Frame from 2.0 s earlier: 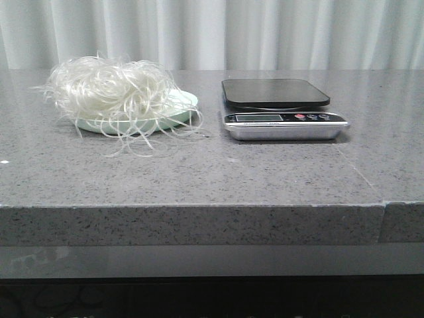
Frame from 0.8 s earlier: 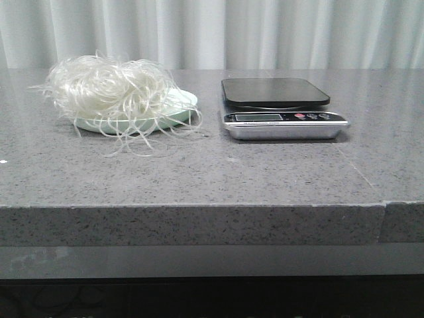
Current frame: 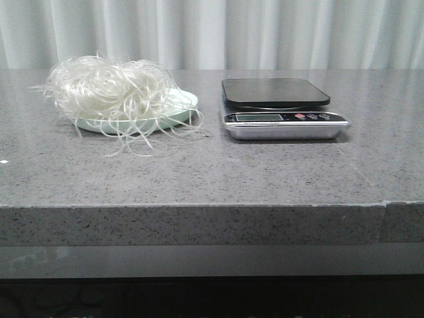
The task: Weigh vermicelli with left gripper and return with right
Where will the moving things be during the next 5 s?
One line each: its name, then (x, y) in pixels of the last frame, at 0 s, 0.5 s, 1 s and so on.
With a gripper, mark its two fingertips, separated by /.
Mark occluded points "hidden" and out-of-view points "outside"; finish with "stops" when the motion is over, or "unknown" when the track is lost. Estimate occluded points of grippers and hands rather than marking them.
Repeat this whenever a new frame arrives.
white vermicelli bundle: (114, 93) (114, 93) (114, 93) (130, 94) (135, 80) (149, 22) (242, 15) (269, 50) (274, 56) (274, 58) (267, 62)
pale green plate: (132, 111) (132, 111) (132, 111) (139, 110) stops
left gripper: outside outside (81, 44)/(40, 91) (97, 71)/(75, 94) (109, 40)/(89, 53) outside outside (262, 2)/(245, 8) (271, 6)/(249, 23) (280, 2)/(246, 35) (264, 8)/(220, 45)

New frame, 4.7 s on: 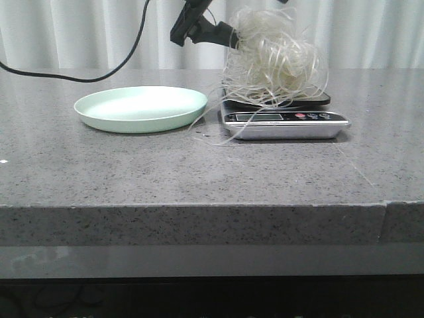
white vermicelli bundle: (274, 59) (260, 65) (253, 68) (252, 70) (252, 70) (252, 70) (252, 70) (252, 70) (251, 70) (245, 73) (240, 72)
left gripper: (285, 1)/(244, 41) (244, 14)/(198, 48) outside outside outside outside outside outside outside outside outside
right gripper: outside outside outside outside outside outside outside outside (273, 24)/(306, 45) (254, 52)/(289, 72) (256, 43)/(281, 58)

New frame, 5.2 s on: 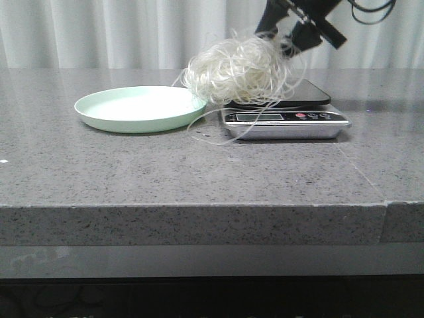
white vermicelli bundle: (238, 72) (183, 30) (148, 24) (147, 61) (149, 72) (152, 83) (154, 90) stops
right gripper: (257, 40)/(278, 53) outside outside (144, 7)/(168, 17) outside outside outside outside outside outside outside

